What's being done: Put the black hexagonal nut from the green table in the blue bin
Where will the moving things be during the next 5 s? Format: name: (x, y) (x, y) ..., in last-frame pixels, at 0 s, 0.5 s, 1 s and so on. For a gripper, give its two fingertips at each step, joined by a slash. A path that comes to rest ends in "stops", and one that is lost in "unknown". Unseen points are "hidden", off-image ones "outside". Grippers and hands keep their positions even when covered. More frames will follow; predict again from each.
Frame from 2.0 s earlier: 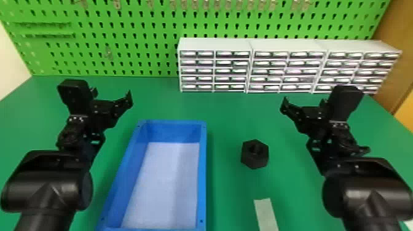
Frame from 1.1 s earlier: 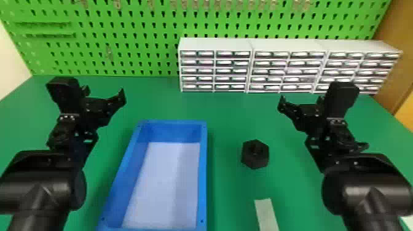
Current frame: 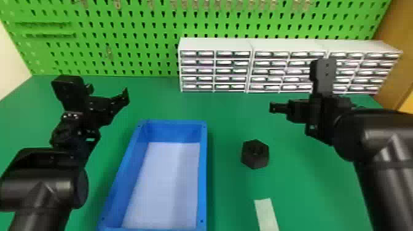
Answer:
black hexagonal nut: (255, 154) (255, 154) (255, 154) (255, 154) (255, 154) (257, 155) (261, 153) (265, 140) (268, 106) (232, 115) (196, 124)
robot's right gripper: (273, 103)/(305, 102) (262, 128)/(292, 127) (255, 137)/(283, 136) (256, 142)/(283, 140) (258, 148)/(284, 146) (261, 151)/(278, 149) (266, 151)/(274, 150) (269, 139)/(277, 138) (275, 104)/(284, 102) (241, 94)/(250, 92) (195, 104)/(204, 101)

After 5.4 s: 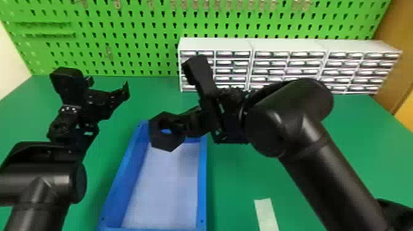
black hexagonal nut: (166, 132) (157, 153) (153, 173) (155, 177) (161, 183) stops
robot's left gripper: (95, 77)/(128, 82) (95, 76)/(128, 81) (95, 75)/(127, 80) (94, 75)/(127, 80) (94, 74)/(127, 80) (94, 75)/(127, 80) (95, 75)/(127, 80) (97, 75)/(129, 80) (98, 81)/(129, 84) (98, 87)/(130, 89) (102, 90)/(134, 92)
robot's right gripper: (171, 121)/(180, 117) (156, 143)/(164, 138) (154, 163)/(161, 157) (155, 169)/(162, 162) (155, 169)/(164, 160) (151, 177)/(173, 153) (165, 135)/(190, 116) (207, 87)/(235, 76) (248, 87)/(277, 82) (266, 95)/(299, 93) (271, 103)/(304, 102)

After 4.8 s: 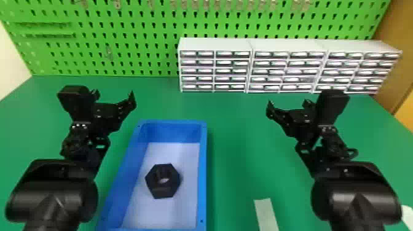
robot's left gripper: (101, 90)/(133, 91) (103, 90)/(135, 92) (105, 92)/(136, 94) (109, 88)/(140, 91) (108, 87)/(139, 90) (101, 91)/(133, 93) (105, 93)/(137, 96) (109, 95)/(140, 97) (110, 95)/(141, 98) (111, 95)/(142, 98) (114, 95)/(145, 98)
robot's right gripper: (271, 100)/(304, 99) (272, 105)/(305, 105) (272, 106)/(305, 106) (271, 106)/(304, 106) (270, 107)/(303, 107) (276, 107)/(309, 107) (275, 104)/(309, 104) (275, 109)/(308, 109) stops

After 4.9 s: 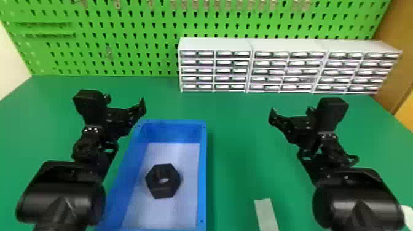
robot's left gripper: (113, 95)/(144, 98) (117, 95)/(147, 99) (108, 95)/(139, 99) (99, 93)/(131, 96) (93, 93)/(126, 97) (99, 95)/(131, 99) (103, 96)/(134, 99) (100, 95)/(132, 98) (93, 96)/(125, 99) (94, 95)/(126, 98) (100, 95)/(132, 98)
robot's right gripper: (274, 108)/(307, 107) (272, 108)/(306, 108) (276, 107)/(309, 107) (276, 105)/(310, 104) (280, 109)/(314, 108) (281, 111)/(314, 110) (282, 110)/(315, 110) (284, 107)/(318, 106) (285, 108)/(320, 108) (290, 107)/(326, 107) (290, 106)/(325, 106)

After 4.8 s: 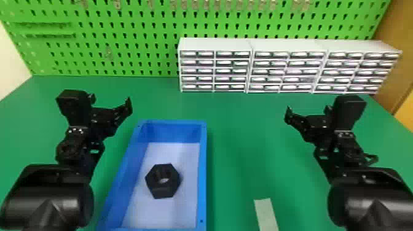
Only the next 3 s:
robot's left gripper: (97, 94)/(129, 97) (105, 95)/(136, 99) stops

